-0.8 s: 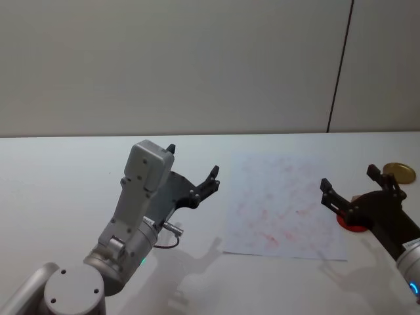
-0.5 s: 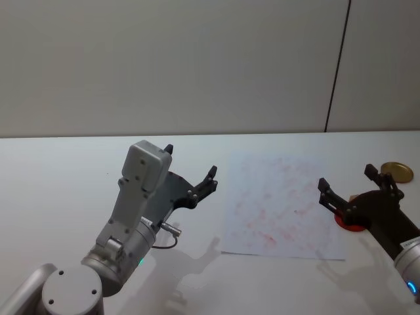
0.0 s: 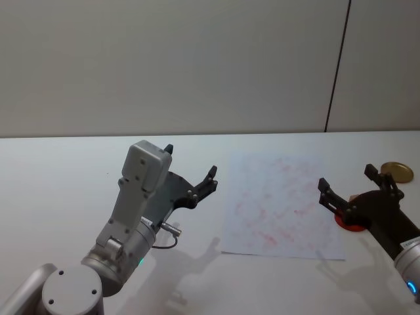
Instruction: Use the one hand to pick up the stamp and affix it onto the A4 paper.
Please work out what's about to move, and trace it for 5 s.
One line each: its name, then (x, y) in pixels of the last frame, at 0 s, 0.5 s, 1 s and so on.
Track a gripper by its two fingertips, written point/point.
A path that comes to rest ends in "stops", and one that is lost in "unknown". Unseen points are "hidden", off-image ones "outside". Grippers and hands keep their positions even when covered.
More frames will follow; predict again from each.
wooden stamp: (362, 209) (362, 209) (362, 209) (362, 209) (362, 209) (362, 209) (360, 210) (353, 201) (341, 195) (305, 207) (287, 225)
right gripper: (322, 179)/(369, 165) (336, 177)/(382, 164) (356, 183)/(401, 172) (357, 195)/(399, 184) (345, 211)/(385, 198) (341, 217)/(375, 205) (352, 210)/(368, 203) (348, 199)/(362, 194) (337, 193)/(350, 188) (302, 205)/(314, 200) (284, 222)/(296, 216)

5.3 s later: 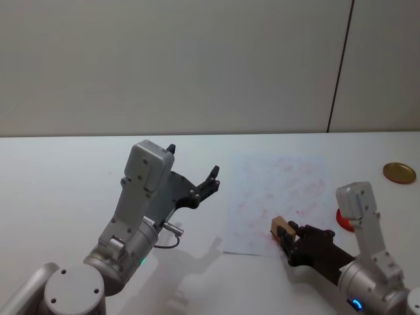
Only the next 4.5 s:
wooden stamp: (283, 230) (281, 232) (282, 229) (295, 211) (330, 184) (354, 186) (358, 198) (359, 206) (361, 209) (361, 209)
right gripper: (280, 228)/(291, 222) (277, 229)/(289, 223) (278, 226)/(290, 220) (291, 209)/(303, 203) (327, 182)/(340, 178) (350, 182)/(364, 179) (354, 194)/(367, 190) (353, 204)/(368, 198) (349, 204)/(376, 196) (345, 197)/(383, 188)

